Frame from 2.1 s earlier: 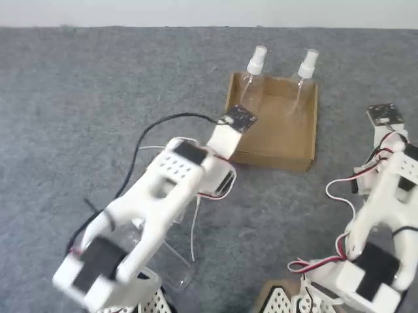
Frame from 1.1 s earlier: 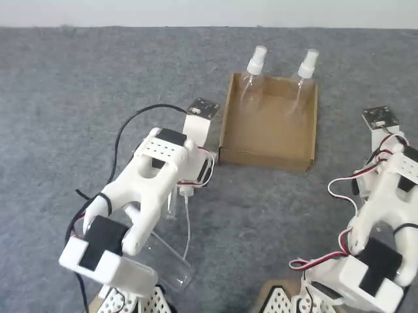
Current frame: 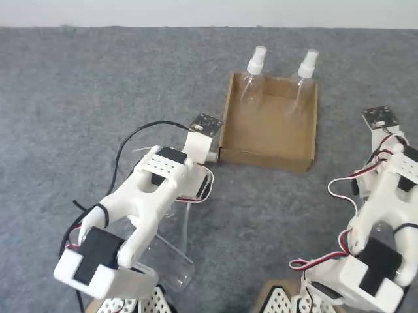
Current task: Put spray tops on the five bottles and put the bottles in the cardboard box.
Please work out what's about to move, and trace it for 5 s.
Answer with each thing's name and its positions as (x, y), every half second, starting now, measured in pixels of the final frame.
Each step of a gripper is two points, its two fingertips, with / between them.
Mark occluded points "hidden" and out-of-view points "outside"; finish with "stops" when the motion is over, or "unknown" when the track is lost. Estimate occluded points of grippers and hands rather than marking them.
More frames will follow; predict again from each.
white spray top with tube: (187, 215) (182, 214) (178, 214) (174, 207) (166, 177) hidden (136, 136) stops
left gripper: (183, 183)/(195, 186) (186, 182)/(198, 187) (189, 182)/(201, 188) (187, 176)/(199, 182) (169, 137)/(180, 144) (158, 125)/(168, 135) (162, 124)/(174, 136) (126, 142)/(141, 155) (69, 174)/(85, 187) (33, 187)/(48, 199) (12, 187)/(22, 198)
right gripper: (355, 193)/(385, 191) (355, 193)/(385, 191) (355, 193)/(385, 191) (356, 194)/(385, 191) (356, 194)/(386, 191) (357, 194)/(386, 192) (357, 194)/(386, 192) (323, 196)/(349, 188) (265, 200)/(288, 183) (218, 219)/(238, 198) (178, 250)/(196, 227)

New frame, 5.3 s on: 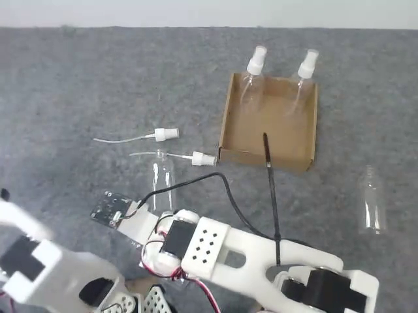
white spray top with tube: (136, 136) (136, 136) (136, 136) (136, 136) (136, 136) (136, 136) (136, 136) (135, 136) (129, 141) (123, 145) (120, 152)
white spray top with tube: hidden (158, 234) (158, 234) hidden (164, 225) stops
left gripper: (0, 186)/(7, 197) (0, 186)/(2, 196) (0, 186)/(2, 196) (0, 186)/(2, 196) (3, 177)/(24, 192) (82, 153)/(103, 166) (123, 136)/(141, 151) (155, 121)/(170, 137) (148, 117)/(162, 129) (141, 113)/(154, 122) (133, 115)/(146, 121)
right gripper: (153, 268)/(170, 244) (155, 273)/(172, 248) (155, 274)/(172, 249) (157, 265)/(172, 243) (221, 192)/(242, 174) (346, 163)/(374, 159) (376, 183)/(399, 180) (401, 199)/(417, 197) (403, 197)/(417, 195) (405, 194)/(417, 194) (407, 192)/(417, 192)

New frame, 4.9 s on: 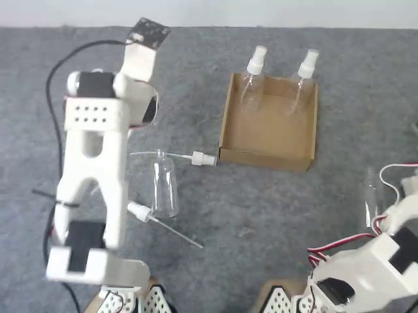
white spray top with tube: (119, 149) (123, 167) hidden hidden (99, 145) (115, 127) (108, 149) (98, 153) (87, 157) (83, 156) (101, 134)
clear plastic bottle: hidden hidden hidden hidden hidden (238, 248) (241, 250) (241, 246) (241, 242) (230, 228) (179, 183)
left gripper: (135, 110)/(148, 116) (126, 135)/(140, 139) (123, 139)/(137, 143) (110, 129)/(125, 130) (86, 105)/(104, 104) (94, 83)/(113, 79) (90, 104)/(108, 100) (81, 109)/(98, 105) (71, 114)/(87, 110) (68, 115)/(84, 112) (81, 97)/(101, 95)
right gripper: (407, 192)/(417, 192) (406, 190)/(417, 190) (404, 172)/(417, 172) (370, 121)/(400, 121) (210, 147)/(233, 125) (193, 191)/(214, 168) (248, 203)/(270, 182) (241, 216)/(260, 195) (234, 230)/(251, 209) (217, 229)/(234, 209) (162, 182)/(185, 158)

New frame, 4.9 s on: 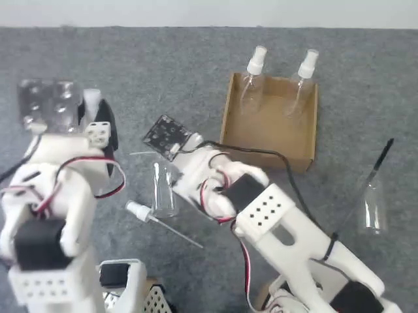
white spray top with tube: (101, 140) (108, 108) (125, 114) (145, 135) (166, 164) (178, 144) (196, 125) (250, 74) (244, 73) (246, 77) (245, 87)
clear plastic bottle: (185, 186) (174, 184) (172, 182) (171, 180) (172, 179) (185, 162) (202, 143) (253, 93) (245, 91) (245, 94) (245, 103)
left gripper: (84, 100)/(103, 98) (76, 72)/(96, 66) (97, 80)/(116, 74) (119, 95)/(137, 90) (129, 102)/(152, 100) (112, 95)/(131, 93) (106, 95)/(121, 94) (116, 132)/(131, 131) (137, 148)/(152, 147) stops
right gripper: (171, 187)/(193, 164) (154, 187)/(179, 159) (150, 184)/(173, 155) (150, 182)/(171, 152) (154, 181)/(176, 149) (166, 162)/(191, 136) (184, 143)/(211, 120) (231, 80)/(265, 63) (227, 81)/(257, 67) (230, 84)/(260, 74) (230, 93)/(259, 83)

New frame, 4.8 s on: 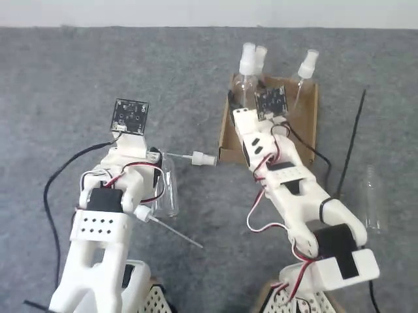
white spray top with tube: (246, 84) (245, 91) (245, 98) (248, 93) (236, 74) (219, 80) (234, 86) (246, 88) (254, 90) (251, 100) (252, 101)
clear plastic bottle: (245, 100) (245, 107) (245, 113) (249, 109) (239, 93) (222, 101) (235, 107) (246, 106) (252, 104) (249, 113) (250, 115)
left gripper: (140, 148)/(155, 148) (140, 148)/(155, 148) (140, 148)/(155, 148) (139, 142)/(157, 143) (152, 131)/(185, 140) (175, 140)/(218, 158) (175, 140)/(217, 158) (166, 140)/(205, 155) (155, 142)/(191, 151) stops
right gripper: (230, 91)/(259, 81) (230, 97)/(259, 87) (230, 103)/(258, 93) (232, 97)/(262, 86) (218, 83)/(253, 70) (199, 97)/(237, 81) (212, 99)/(252, 86) (226, 96)/(262, 86) (236, 93)/(268, 87) (236, 102)/(266, 96) (237, 103)/(270, 95)

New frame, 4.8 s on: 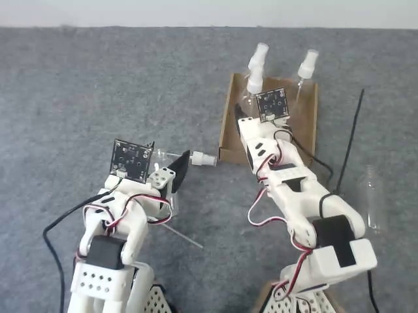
left gripper: (154, 142)/(190, 150) (154, 142)/(190, 150) (154, 142)/(190, 150) (155, 142)/(190, 151) (156, 146)/(189, 155) (158, 149)/(188, 160) (168, 151)/(193, 165) (184, 151)/(202, 172) (182, 147)/(194, 164) (176, 142)/(185, 153) (177, 133)/(186, 143)
right gripper: (236, 104)/(268, 96) (237, 102)/(273, 93) (238, 100)/(279, 90) (247, 105)/(292, 94) (290, 135)/(333, 129) (333, 165)/(375, 165) (348, 184)/(389, 185) (343, 194)/(386, 195) stops

